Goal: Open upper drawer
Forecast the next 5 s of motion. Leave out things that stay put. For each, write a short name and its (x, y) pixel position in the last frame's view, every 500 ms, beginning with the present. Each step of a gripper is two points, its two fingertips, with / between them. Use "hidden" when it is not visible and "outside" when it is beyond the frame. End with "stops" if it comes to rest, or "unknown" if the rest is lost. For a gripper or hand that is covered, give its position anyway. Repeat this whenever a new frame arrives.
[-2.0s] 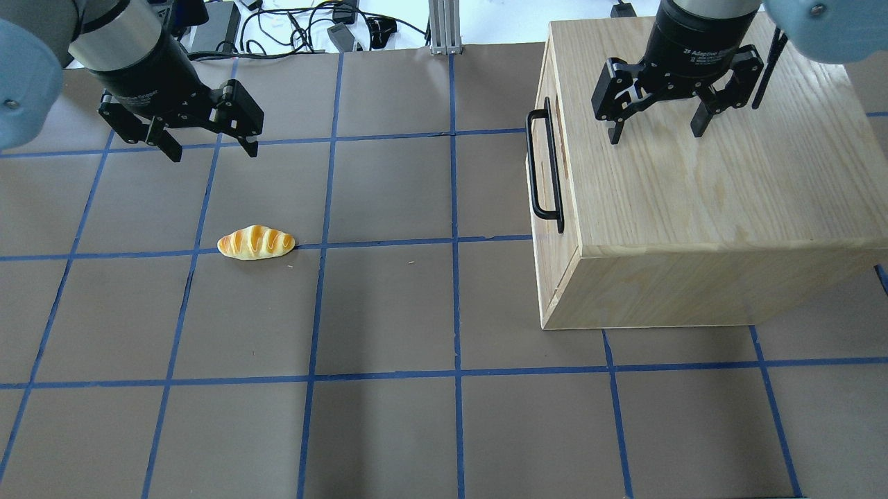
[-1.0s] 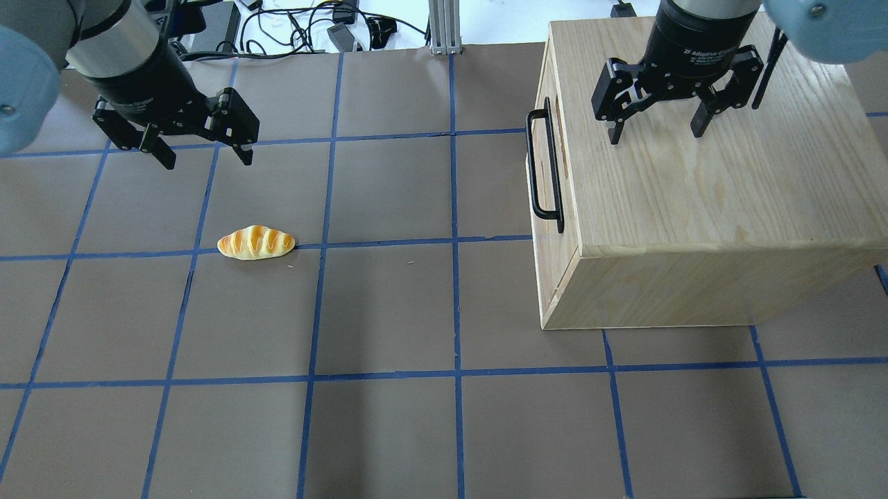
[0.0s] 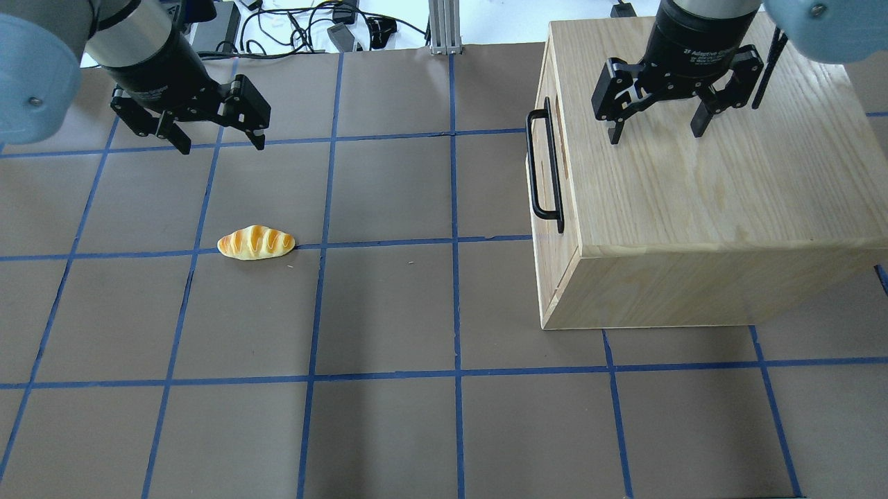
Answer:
upper wooden drawer with black handle: (666, 164) (666, 164) (666, 164) (666, 164) (666, 164) (666, 164) (666, 164) (659, 164) (650, 164) (644, 164) (632, 164)
robot's left gripper: (191, 150)/(259, 146) (275, 126)/(338, 121) (383, 138)/(443, 127) (448, 145)/(506, 132) (471, 147)/(530, 134) (477, 154)/(535, 143) (477, 154)/(535, 143) (466, 147)/(525, 141) (458, 142)/(516, 138) (450, 139)/(509, 135) (437, 134)/(495, 131)

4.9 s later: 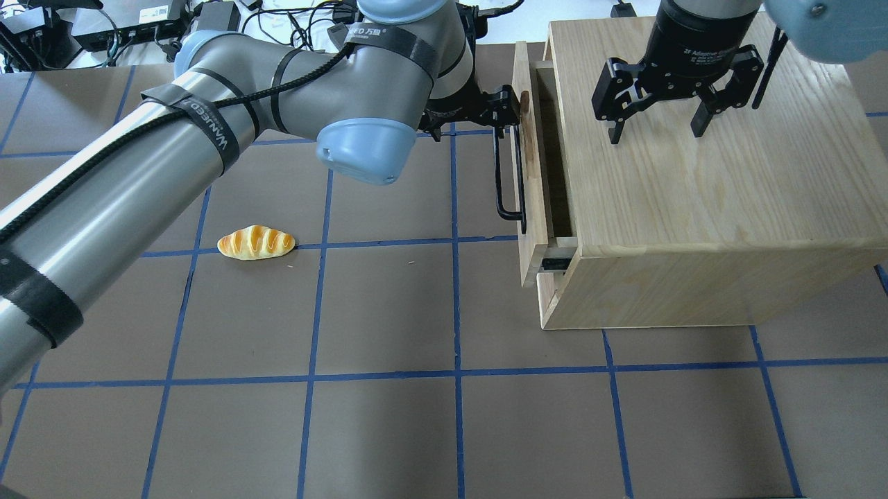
upper wooden drawer with black handle: (634, 164) (621, 165) (608, 165) (597, 165) (580, 166) (564, 166) (551, 166) stops
robot's left gripper: (440, 136)/(498, 132) (427, 135)/(485, 131) (416, 140)/(473, 137) (403, 141)/(461, 138) (392, 140)/(450, 140) (376, 135)/(433, 136) (358, 132)/(415, 133) (350, 130)/(409, 132) (313, 120)/(377, 119) (221, 114)/(288, 109) (165, 125)/(236, 121)

